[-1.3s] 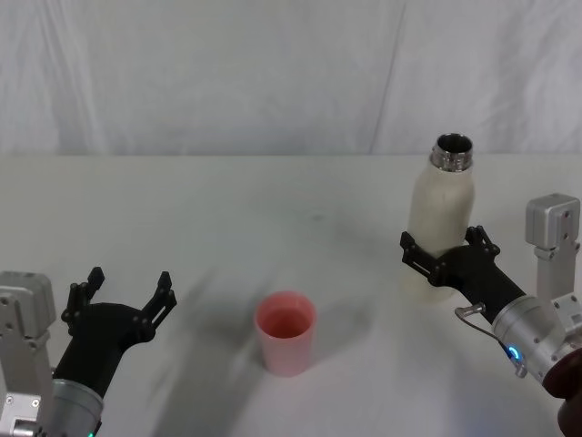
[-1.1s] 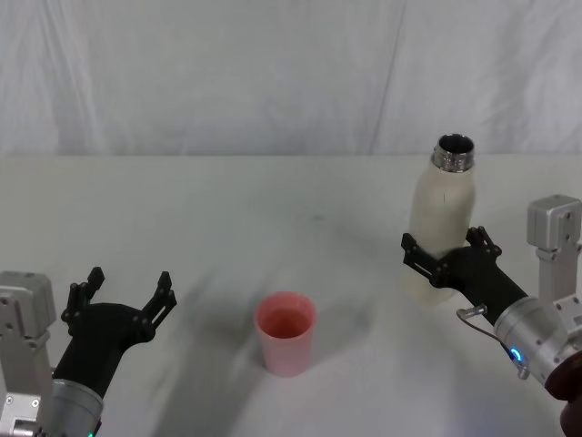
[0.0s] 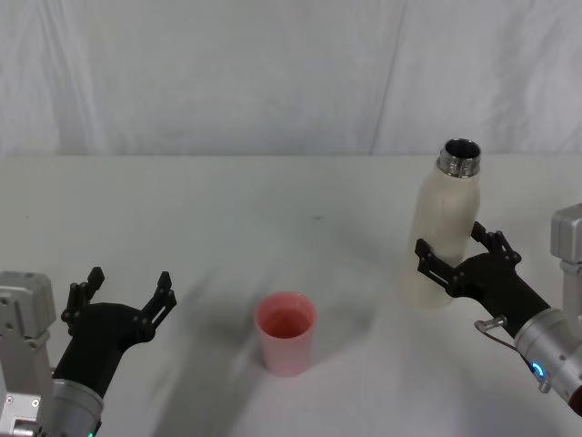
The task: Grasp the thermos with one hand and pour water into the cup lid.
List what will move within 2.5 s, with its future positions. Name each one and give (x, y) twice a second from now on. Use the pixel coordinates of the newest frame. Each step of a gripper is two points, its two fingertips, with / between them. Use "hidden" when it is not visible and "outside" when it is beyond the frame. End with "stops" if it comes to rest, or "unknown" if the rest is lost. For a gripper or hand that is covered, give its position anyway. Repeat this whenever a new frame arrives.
robot's right gripper: (419, 238)/(470, 224) (425, 253)/(477, 239) (423, 263)/(476, 248) (420, 271)/(476, 254) (401, 284)/(456, 264) (399, 285)/(453, 266)

